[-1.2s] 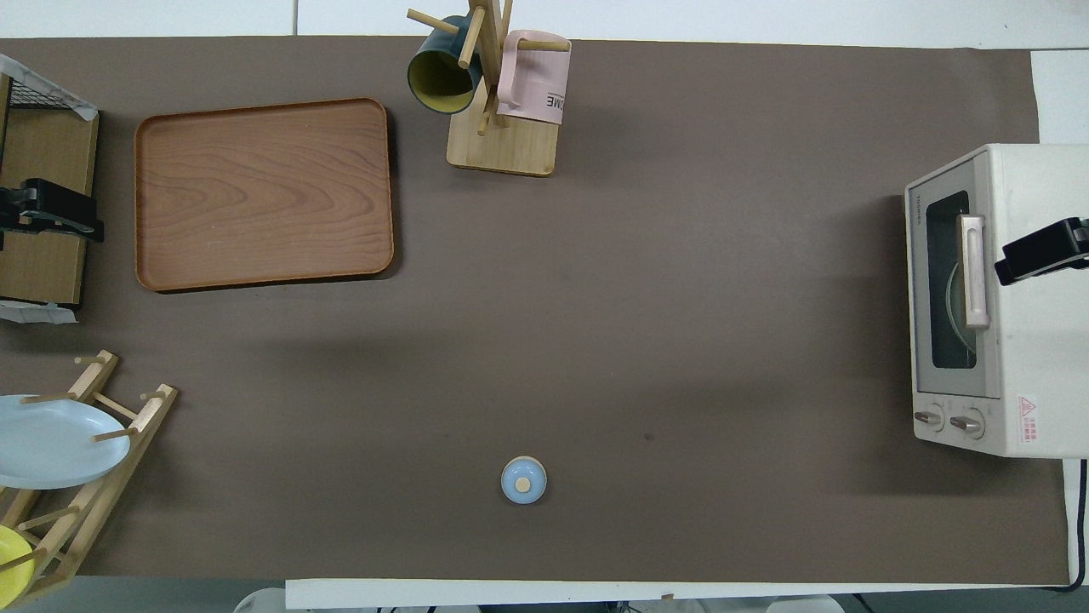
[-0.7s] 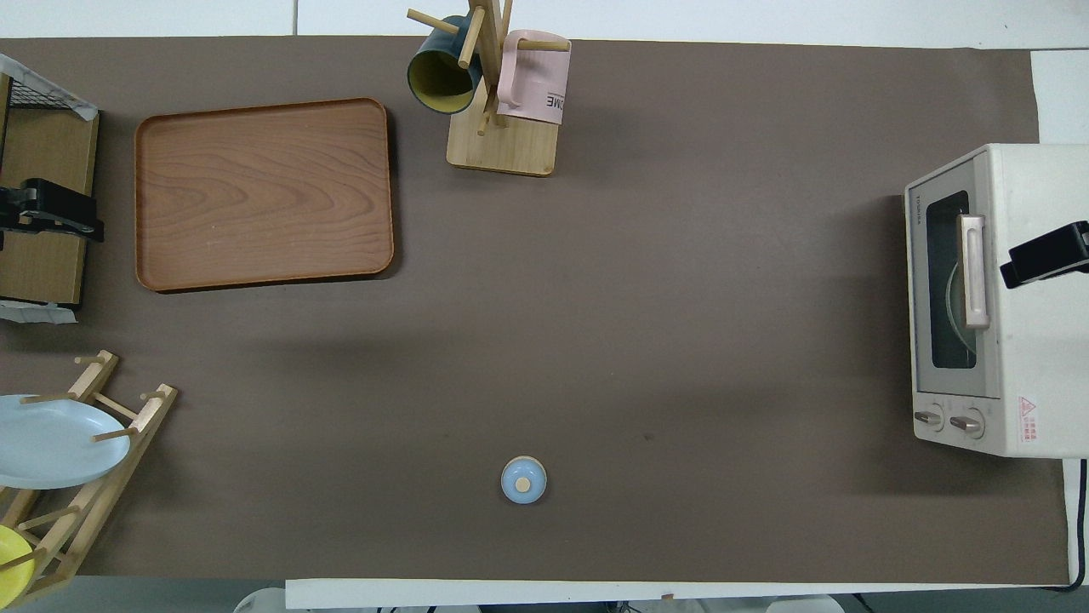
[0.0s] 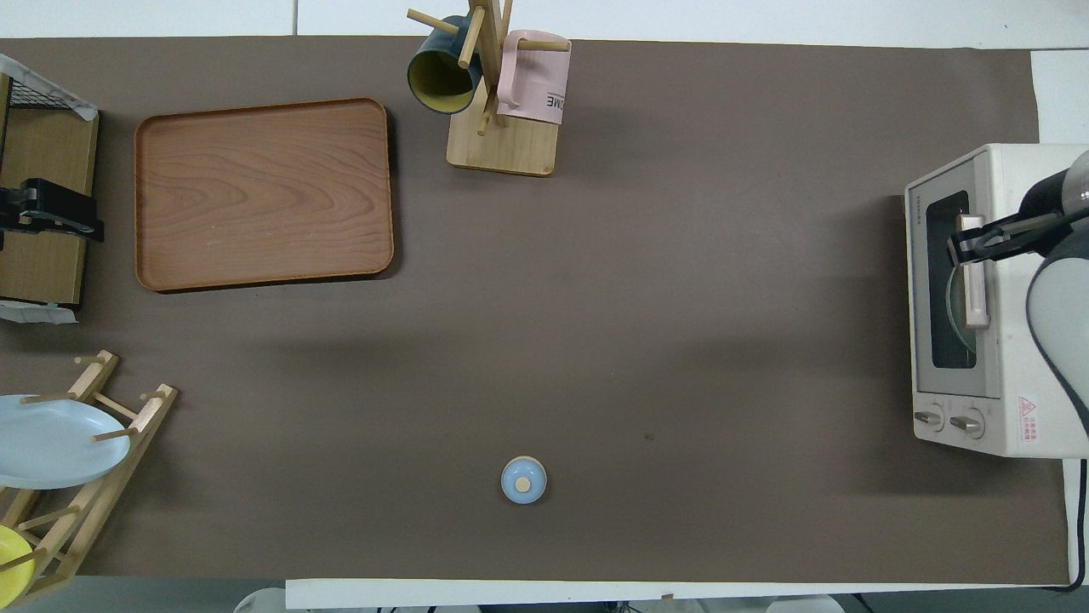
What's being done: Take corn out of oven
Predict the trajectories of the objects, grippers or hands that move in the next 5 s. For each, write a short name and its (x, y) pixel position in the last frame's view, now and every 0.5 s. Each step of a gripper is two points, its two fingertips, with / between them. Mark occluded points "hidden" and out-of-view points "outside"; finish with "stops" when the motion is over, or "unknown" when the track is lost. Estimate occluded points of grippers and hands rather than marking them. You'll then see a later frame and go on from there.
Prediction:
oven door with glass window: (951, 278) (951, 278) (951, 278) (923, 281) (858, 289) stops
light green plate: (966, 308) (966, 308) (966, 308) hidden (966, 308) (966, 308) hidden hidden hidden hidden (535, 313)
yellow corn cob: hidden hidden hidden hidden (951, 317) (951, 317) hidden hidden hidden hidden (541, 314)
robot's right gripper: (982, 251)/(955, 257) (998, 256)/(997, 256) (976, 262)/(976, 262) (892, 258)/(891, 259) (793, 249)/(793, 249) (838, 246)/(786, 249) (888, 280)/(837, 278) (895, 290)/(855, 291) (830, 283)/(827, 283) (589, 292)/(587, 292) (459, 301)/(454, 300)

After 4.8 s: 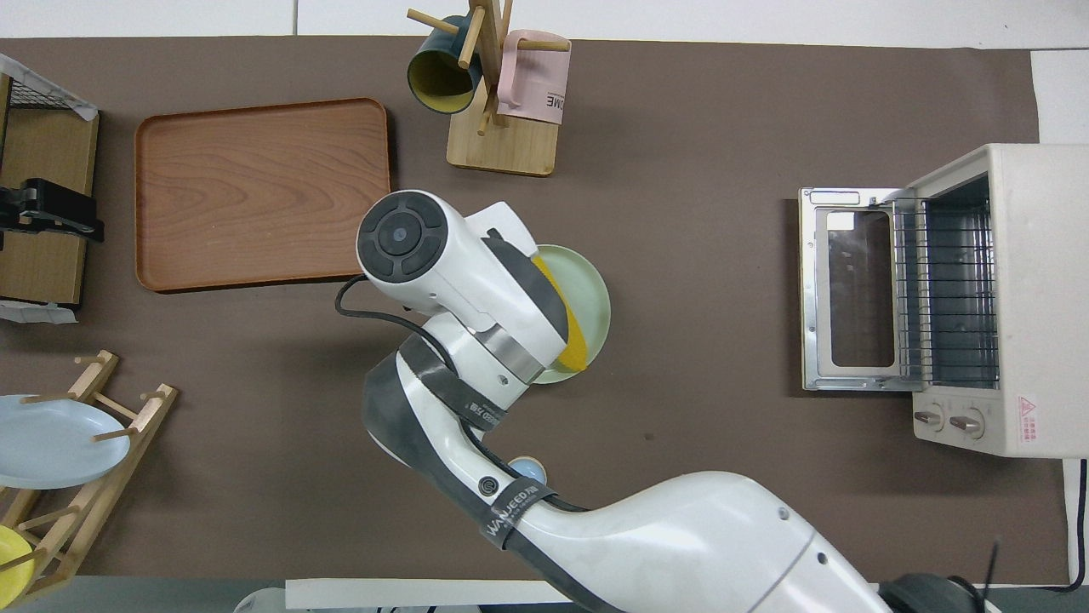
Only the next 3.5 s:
oven door with glass window: (858, 289) (858, 289) (858, 289) (858, 289) (858, 289) (876, 287) (929, 279) (949, 278)
light green plate: (544, 313) (523, 312) (511, 312) stops
yellow corn cob: (555, 313) (524, 314) (506, 316) (508, 319) (459, 282) (289, 195) (288, 172) (284, 169)
robot's left gripper: (90, 230)/outside (105, 244)/(14, 257) (403, 275)/(339, 301) (520, 296)/(469, 321) (496, 270)/(467, 288) (295, 176)/(260, 183) (294, 151)/(242, 155) (181, 150)/(103, 160)
robot's right gripper: (482, 304)/(480, 304) (454, 295)/(432, 288) (681, 234)/(658, 232) (766, 266)/(764, 266) (787, 268)/(784, 268) (826, 260)/(822, 261) (941, 248)/(933, 251) (1008, 271)/(940, 288)

